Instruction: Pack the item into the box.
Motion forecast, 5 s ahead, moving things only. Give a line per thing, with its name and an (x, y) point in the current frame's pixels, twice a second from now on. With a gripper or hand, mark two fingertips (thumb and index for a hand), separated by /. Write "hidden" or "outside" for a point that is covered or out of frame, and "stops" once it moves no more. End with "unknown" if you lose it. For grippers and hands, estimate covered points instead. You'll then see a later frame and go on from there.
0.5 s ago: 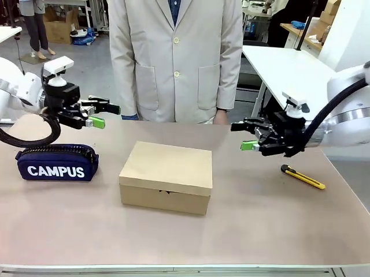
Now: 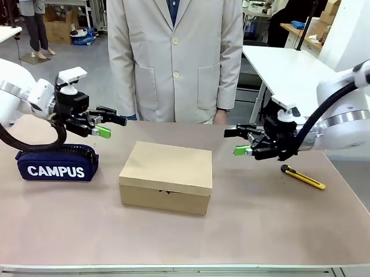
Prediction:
brown cardboard box: (166, 178) (166, 178) (166, 178) (166, 178) (166, 178) (170, 175) (177, 166) (184, 158) (189, 159) stops
hand on the left: outside outside outside outside (146, 125)/(145, 134) (147, 117)/(147, 127) (152, 128)/(150, 139) (134, 139)/(137, 153) (140, 128)/(147, 149) (157, 135)/(148, 140) (157, 135)/(148, 141)
hand on the right: (214, 130)/(218, 140) (218, 131)/(221, 140) (222, 132)/(224, 141) (223, 131)/(225, 141) (225, 126)/(222, 135) (229, 134)/(217, 147) (213, 138)/(200, 154) (190, 104)/(185, 114) (224, 124)/(223, 140) (212, 141)/(227, 151) (213, 143)/(227, 151)
robot's left gripper: (109, 134)/(125, 121) (43, 87)/(64, 96) (7, 88)/(30, 102) stops
robot's right gripper: (226, 133)/(237, 147) (282, 122)/(290, 113) (308, 136)/(315, 122) stops

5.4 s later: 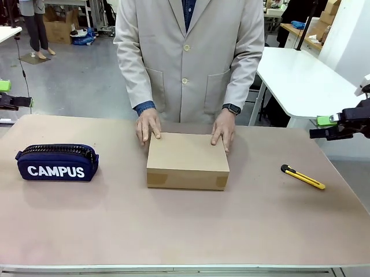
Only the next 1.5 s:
hand on the left: (158, 137)/(145, 142) (153, 118)/(146, 122) outside outside
hand on the right: (213, 144)/(227, 152) (210, 119)/(211, 126) (211, 116)/(210, 123) (216, 128)/(219, 136)

